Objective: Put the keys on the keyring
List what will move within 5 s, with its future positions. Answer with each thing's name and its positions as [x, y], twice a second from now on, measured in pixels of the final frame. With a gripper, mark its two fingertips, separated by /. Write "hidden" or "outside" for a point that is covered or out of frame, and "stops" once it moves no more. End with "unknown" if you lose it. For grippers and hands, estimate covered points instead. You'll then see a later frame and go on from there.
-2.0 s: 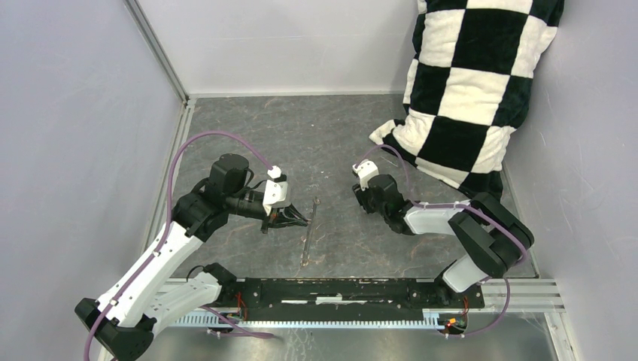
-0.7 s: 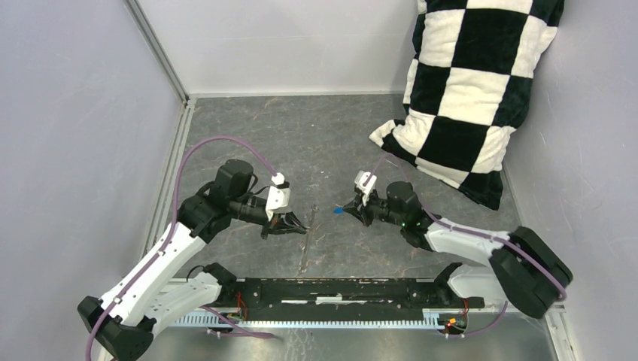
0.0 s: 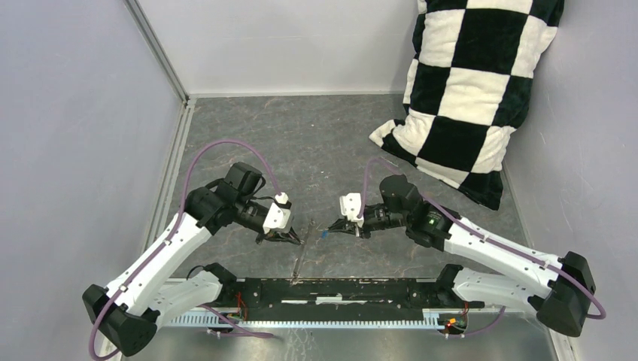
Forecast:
key with blue tag: [324, 234] [338, 243] hidden [361, 233] hidden hidden hidden hidden hidden hidden hidden
robot's right gripper: [329, 230]/[329, 230] [343, 240]/[343, 240] [350, 251]/[356, 230] [353, 242]/[370, 221] [356, 246]/[367, 229] [359, 248]/[361, 234] [359, 242]/[360, 237] [357, 231]/[357, 231] [354, 235]/[359, 218] [349, 232]/[355, 219] [349, 232]/[354, 221]

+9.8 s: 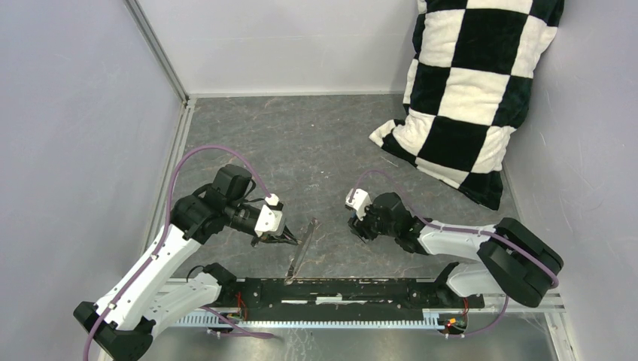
robot's right gripper: [351, 229]/[358, 218] [354, 222]/[363, 212] [350, 220]/[355, 215] [346, 210]/[346, 210] [359, 203]/[359, 203] [352, 217]/[352, 217] [336, 231]/[339, 224] [354, 221]/[359, 218] [360, 222]/[367, 217] [349, 231]/[359, 228] [349, 225]/[357, 224]

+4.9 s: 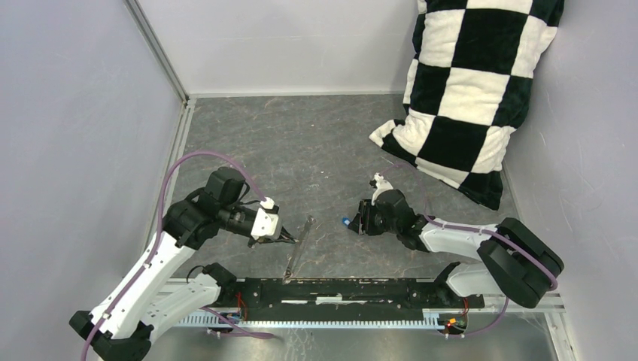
large metal keyring plate: [299, 248] [298, 249] [298, 248] [302, 246] [306, 244] [309, 243] [315, 237] [318, 231] stops
key with blue tag: [349, 222] [346, 221] [343, 228] [341, 222] [339, 215] [332, 213] [330, 216] [329, 219] stops
robot's left gripper: [296, 241]/[296, 241] [295, 241]/[295, 241] [295, 241]/[295, 241] [296, 241]/[296, 241] [301, 238]/[301, 238] [307, 237]/[307, 237] [314, 228]/[314, 228] [317, 221]/[317, 221] stops
robot's right gripper: [350, 225]/[358, 225] [351, 223]/[355, 223] [351, 220]/[351, 220] [345, 209]/[345, 209] [347, 204]/[347, 204] [333, 203]/[333, 203] [331, 211]/[331, 211] [331, 214]/[331, 214] [329, 216]/[329, 216] stops

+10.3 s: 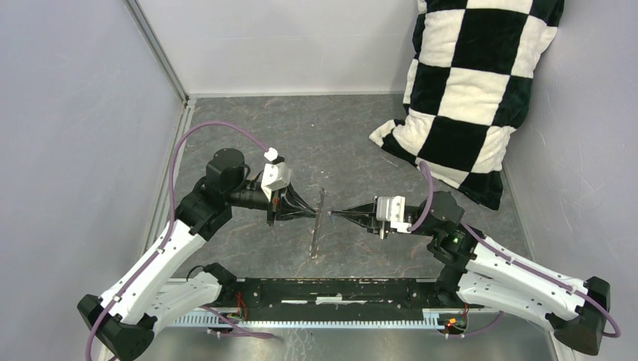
key with blue tag: [331, 217] [322, 218] [320, 213] [320, 209] [321, 210] [322, 212] [335, 225] [348, 238] hidden hidden [352, 238]
robot's right gripper: [332, 212]/[332, 212] [323, 211]/[323, 211] [322, 203]/[322, 203] [322, 202]/[322, 202] [323, 201]/[323, 201] [322, 200]/[322, 200] [339, 209]/[339, 209] [348, 229]/[349, 226] [333, 221]/[342, 188] [320, 228]/[317, 209] [313, 221]/[312, 215]

